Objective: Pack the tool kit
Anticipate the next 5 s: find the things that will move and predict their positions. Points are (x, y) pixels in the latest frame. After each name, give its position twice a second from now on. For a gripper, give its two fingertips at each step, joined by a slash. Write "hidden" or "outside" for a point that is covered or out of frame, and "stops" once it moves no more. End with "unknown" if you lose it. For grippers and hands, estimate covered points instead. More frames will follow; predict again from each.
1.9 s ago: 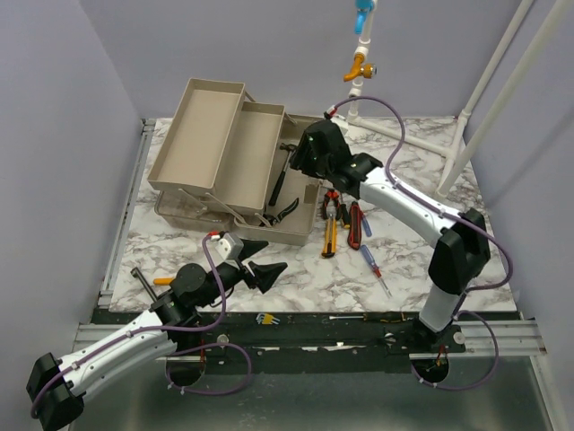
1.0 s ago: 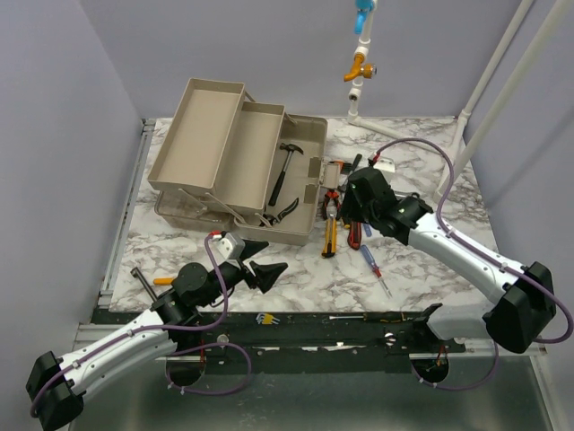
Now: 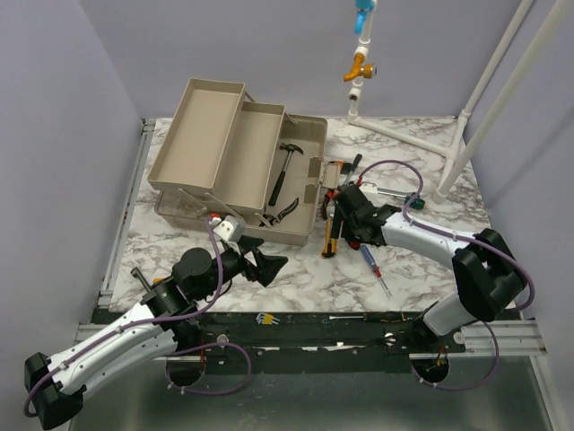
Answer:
red and black utility knife: (354, 225) (355, 225) (356, 220) (315, 179) (277, 149) (252, 144) (247, 149) stops
robot's left gripper: (264, 241)/(287, 257) (260, 245)/(284, 261) (259, 244)/(284, 259) (236, 223)/(266, 232) (202, 226)/(235, 231) (202, 237)/(234, 241) (205, 239)/(237, 244) (230, 237)/(260, 244) (268, 247)/(299, 258) (314, 251)/(346, 262) (327, 250)/(356, 260)
robot's right gripper: (338, 233)/(361, 237) (348, 232)/(367, 235) (356, 225)/(366, 227) (329, 186)/(338, 189) (265, 155)/(274, 158) (248, 148)/(256, 154) (243, 147)/(260, 157) (288, 155)/(307, 162) (341, 177)/(361, 185) (377, 200)/(396, 209) (393, 201)/(411, 213)

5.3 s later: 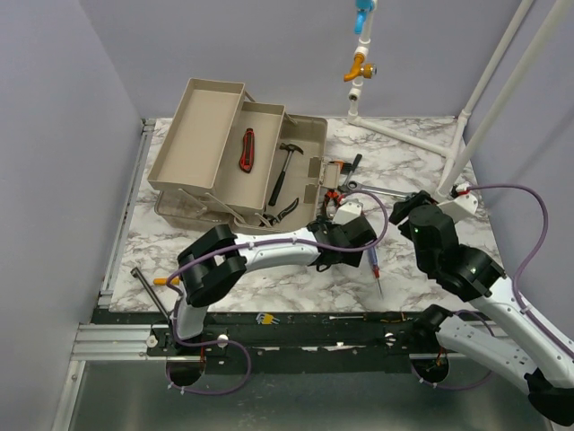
yellow utility knife: hidden (329, 233) hidden hidden hidden hidden hidden (256, 176) hidden (256, 176) (256, 176)
large blue and red screwdriver: (375, 270) (375, 270) (375, 270) (375, 270) (375, 270) (375, 270) (375, 270) (375, 270) (375, 270) (372, 268) (355, 253)
robot's left gripper: (322, 246)/(350, 254) (323, 241)/(347, 247) (322, 247)/(338, 251) (330, 255)/(336, 257) (319, 225)/(326, 228) (250, 174)/(258, 175) (252, 182)/(259, 182) (245, 175)/(272, 179) (259, 193)/(290, 202) (260, 235)/(286, 245) (273, 247)/(296, 258)
robot's right gripper: (399, 203)/(417, 216) (407, 203)/(424, 216) (409, 203)/(425, 216) (411, 203)/(427, 216) (409, 204)/(426, 217) (395, 205)/(412, 215) (387, 207)/(405, 217) (363, 237)/(383, 242) (362, 250)/(380, 255) (365, 255)/(382, 261) (362, 246)/(364, 246)

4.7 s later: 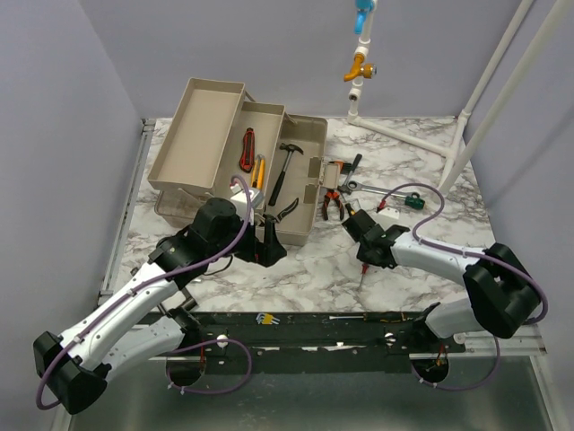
large blue and red screwdriver: (366, 262) (346, 245) (334, 239) (330, 238) (289, 212) hidden hidden hidden hidden hidden (196, 150)
robot's left gripper: (261, 242)/(286, 252) (295, 252)/(317, 265) (328, 243)/(343, 250) (338, 238)/(341, 239) (305, 226)/(309, 228) (215, 158)/(221, 158) (188, 143)/(194, 145) (195, 143)/(203, 145) (193, 140)/(220, 146) (197, 151)/(233, 155) (269, 197)/(290, 201)
robot's right gripper: (368, 255)/(371, 256) (349, 227)/(350, 228) (331, 222)/(333, 223) (331, 224)/(333, 225) (343, 211)/(358, 218) (345, 205)/(368, 212) (351, 215)/(376, 223) (358, 229)/(380, 233) (365, 220)/(383, 223) (363, 226)/(373, 228) (361, 225)/(363, 225)

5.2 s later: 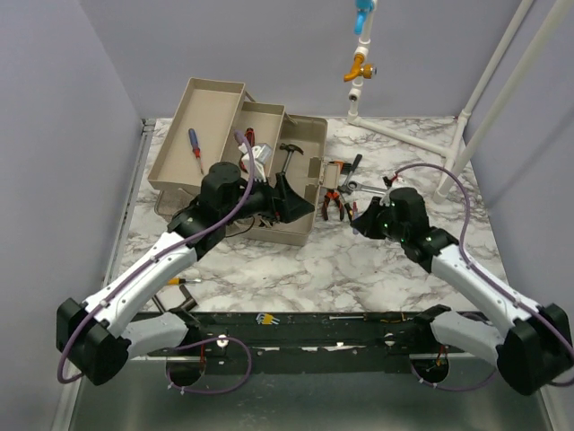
small blue and red screwdriver: (355, 216) (344, 218) (340, 214) (338, 209) hidden hidden (209, 147) (209, 147) hidden (209, 147) (209, 147)
robot's left gripper: (294, 200)/(312, 204) (328, 206)/(343, 206) (345, 208)/(347, 208) (326, 184)/(329, 185) (229, 114)/(232, 115) (201, 127)/(205, 128) (199, 136)/(213, 137) (206, 135)/(239, 130) (256, 170)/(280, 170) (267, 194)/(288, 191) (304, 206)/(322, 204)
robot's right gripper: (355, 223)/(356, 223) (344, 226)/(344, 225) (341, 225)/(342, 225) (341, 224)/(354, 217) (353, 213)/(370, 211) (361, 214)/(380, 218) (357, 222)/(377, 227) (348, 218)/(364, 219) (346, 220)/(359, 221) (355, 221)/(361, 221) (352, 217)/(357, 217)

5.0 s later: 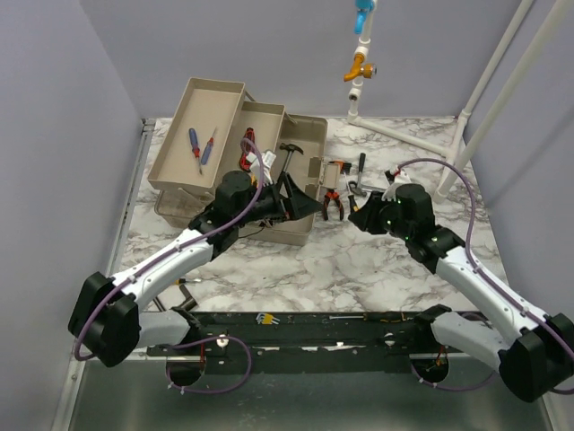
black and yellow screwdriver: (354, 206) (337, 210) (315, 188) (280, 165) (243, 175) hidden hidden (241, 175) stops
small claw hammer with black grip: (360, 175) (359, 177) (359, 177) (359, 177) (359, 177) (359, 177) (359, 177) (359, 177) (361, 176) (356, 172) (335, 160)
robot's left gripper: (305, 207)/(323, 205) (334, 212)/(347, 210) (339, 205)/(341, 205) (279, 159)/(284, 160) (235, 176)/(240, 177) (231, 174)/(253, 181) (243, 192)/(276, 201) (242, 216)/(272, 224) (243, 217)/(273, 225) (254, 215)/(283, 222) (254, 205)/(283, 212)
robot's right gripper: (352, 217)/(357, 217) (338, 223)/(342, 221) (334, 224)/(348, 217) (344, 217)/(362, 212) (353, 213)/(375, 214) (358, 215)/(382, 222) (355, 190)/(374, 195) (354, 170)/(369, 174) (358, 175)/(361, 176) (366, 167)/(368, 167) (339, 157)/(340, 158)

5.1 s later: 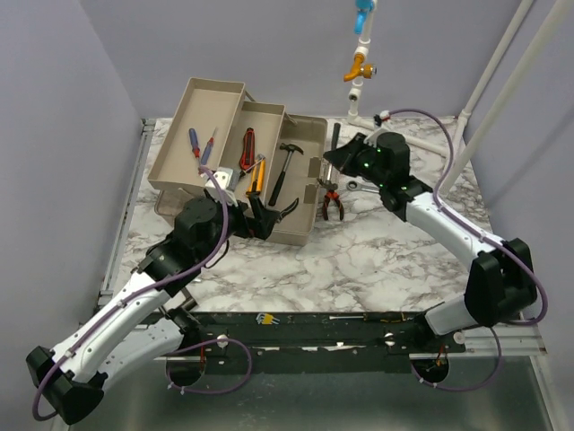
small claw hammer with black grip: (331, 158) (290, 175) (290, 187) (290, 193) stops
red and black pliers: (333, 203) (333, 203) (333, 203) (333, 203) (333, 203) (333, 203) (333, 203) (334, 203) (343, 200) (339, 170) (317, 137)
robot's left gripper: (248, 204)/(278, 211) (223, 210)/(254, 216) (219, 215)/(250, 222) (222, 220)/(253, 227) (221, 223)/(252, 229) (243, 226)/(271, 235) (227, 216)/(257, 229) (202, 215)/(236, 225) (197, 215)/(232, 225) (192, 216)/(228, 225) (180, 216)/(217, 222)
robot's right gripper: (326, 156)/(327, 156) (288, 173)/(290, 173) (280, 184)/(282, 184) (279, 184)/(293, 187) (309, 176)/(324, 178) (347, 216)/(363, 217) (335, 219)/(348, 220) (335, 207)/(344, 208) (353, 211)/(354, 211) (374, 189)/(375, 190) (306, 149)/(307, 149)

